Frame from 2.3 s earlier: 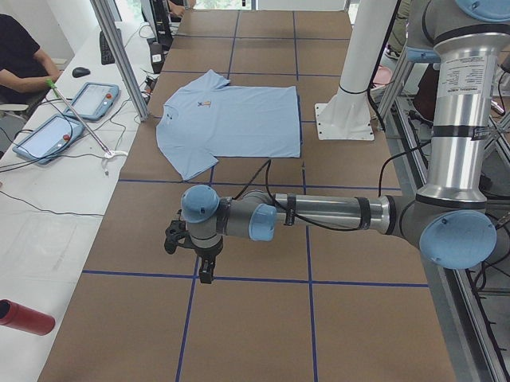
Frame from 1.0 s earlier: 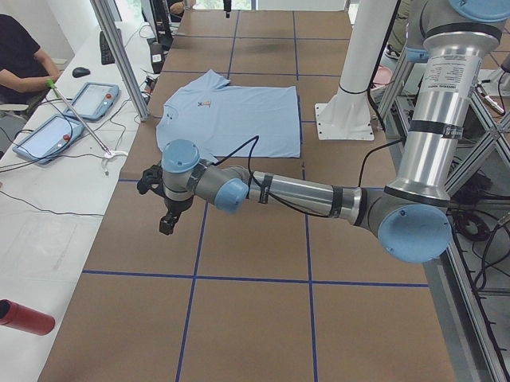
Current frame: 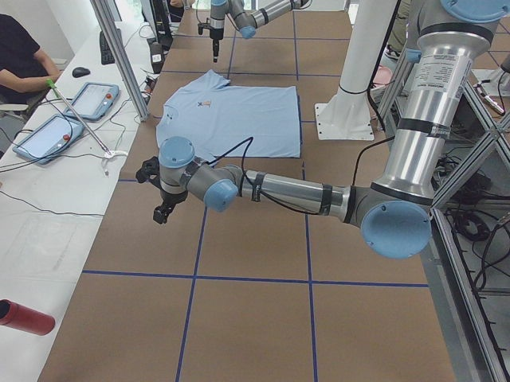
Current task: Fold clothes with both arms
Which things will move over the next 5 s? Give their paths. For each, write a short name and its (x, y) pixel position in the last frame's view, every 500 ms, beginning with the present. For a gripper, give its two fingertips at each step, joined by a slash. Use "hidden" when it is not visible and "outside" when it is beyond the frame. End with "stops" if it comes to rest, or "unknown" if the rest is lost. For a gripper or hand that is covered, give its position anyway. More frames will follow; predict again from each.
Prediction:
robot's right gripper: (216, 64)/(216, 57) (218, 69)/(217, 62) (216, 72)/(215, 64) (212, 75)/(212, 67) (213, 75)/(213, 68) (213, 75)/(213, 70) (213, 73)/(213, 73) (209, 73)/(209, 73) (207, 83)/(207, 83) (193, 95)/(193, 95) (188, 97)/(189, 95)

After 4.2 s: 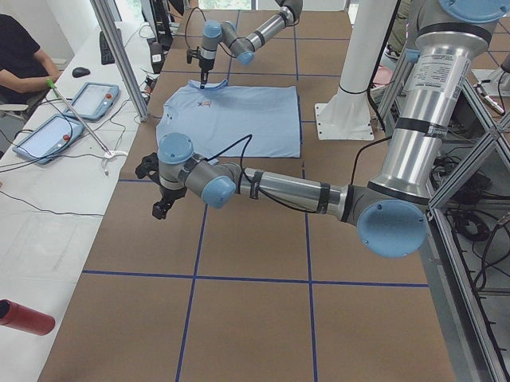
robot's left gripper: (164, 216)/(181, 197) (162, 214)/(180, 195) (160, 211)/(177, 192) (164, 188)/(176, 168) (184, 173)/(189, 155) (182, 176)/(184, 160) (184, 180)/(186, 164) (184, 182)/(186, 168) (185, 182)/(186, 171) (186, 175)/(186, 173) (187, 152)/(187, 151)
robot's right gripper: (202, 90)/(202, 90) (190, 96)/(190, 95) (188, 99)/(189, 93) (191, 92)/(193, 82) (209, 68)/(212, 59) (217, 59)/(220, 51) (221, 57)/(224, 50) stops

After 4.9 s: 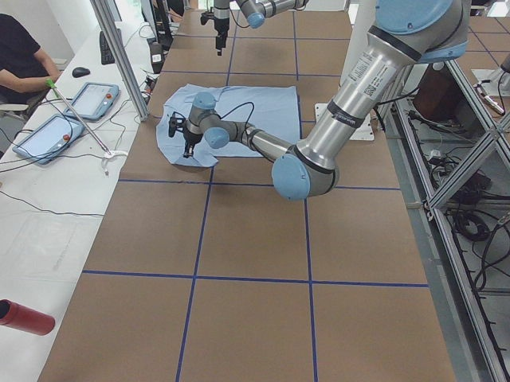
robot's left gripper: (186, 157)/(186, 157) (191, 131)/(191, 131) (189, 128)/(189, 128) (188, 128)/(188, 123) (196, 128)/(196, 113) (214, 137)/(218, 121) (224, 134)/(228, 118) stops
robot's right gripper: (220, 57)/(224, 50) (220, 56)/(224, 49) (220, 57)/(224, 49) (221, 57)/(225, 50) (227, 58)/(231, 51) (256, 70)/(259, 62) (282, 86)/(284, 78) (290, 92)/(291, 83) (291, 93)/(292, 85) (292, 94)/(293, 88) (293, 93)/(293, 90)

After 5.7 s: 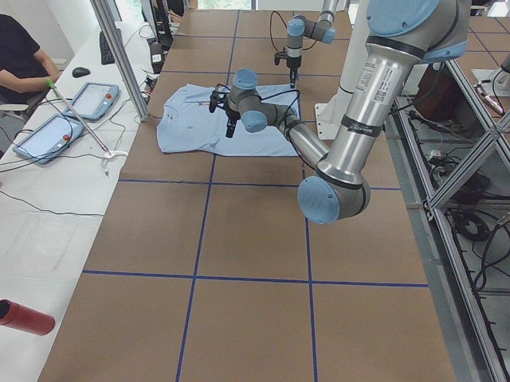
light blue T-shirt: (229, 120) (229, 120) (229, 120) (229, 120) (229, 120) (230, 120) (230, 119) (230, 119) (233, 118) (240, 118) (248, 117)
robot's left gripper: (228, 136)/(232, 119) (266, 148)/(262, 132) (289, 155)/(283, 141) (295, 157)/(289, 144) (298, 158)/(292, 147) (298, 159)/(293, 149) (297, 157)/(294, 152) (296, 153)/(296, 153) (302, 141)/(302, 140) (321, 125)/(320, 124) (311, 123)/(311, 123)
robot's right gripper: (293, 89)/(293, 89) (291, 85)/(291, 85) (288, 84)/(288, 83) (288, 83)/(288, 83) (287, 83)/(287, 83) (286, 82)/(286, 82) (286, 82)/(286, 81) (285, 80)/(285, 80) (291, 72)/(291, 72) (306, 59)/(306, 59) (290, 60)/(290, 59)

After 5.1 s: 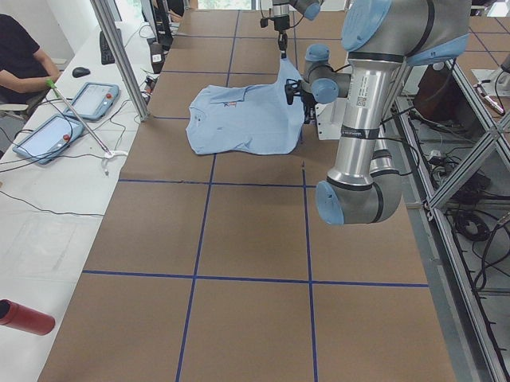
light blue T-shirt: (249, 117) (240, 118) (232, 119) (226, 119) stops
robot's left gripper: (307, 123)/(307, 123) (270, 127)/(270, 126) (238, 130)/(238, 130) (220, 136)/(220, 135) (210, 140)/(210, 140) (200, 144)/(200, 143) (193, 146)/(193, 145) (192, 145)/(192, 145) (193, 143)/(193, 142) (193, 146)/(192, 136) (194, 143)/(193, 128)
robot's right gripper: (286, 60)/(286, 59) (259, 57)/(259, 57) (237, 62)/(237, 62) (216, 64)/(217, 64) (210, 70)/(210, 70) (208, 73)/(209, 73) (207, 75)/(207, 74) (208, 75)/(208, 75) (208, 77)/(209, 77) (207, 78)/(213, 74) (232, 84)/(237, 78)

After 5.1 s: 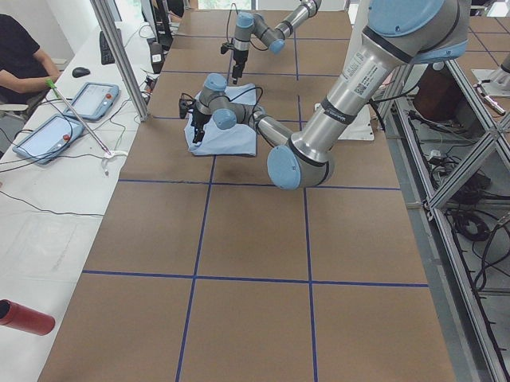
light blue T-shirt: (223, 120) (223, 120) (224, 119) (230, 117) (250, 109) (269, 101) (273, 99) stops
robot's left gripper: (194, 143)/(193, 127) (195, 141)/(194, 126) (195, 142)/(194, 126) (195, 141)/(194, 126) (195, 141)/(194, 125) (195, 141)/(194, 126) (206, 137)/(205, 121) (239, 136)/(235, 121) (270, 137)/(263, 125) (275, 141)/(267, 130) (275, 141)/(269, 132)
robot's right gripper: (235, 85)/(239, 79) (245, 89)/(249, 82) (249, 90)/(250, 88) (259, 85)/(259, 85) (290, 79)/(290, 79) (315, 79)/(315, 78) (307, 79)/(308, 74) (283, 72)/(286, 67) (275, 67)/(278, 64) stops

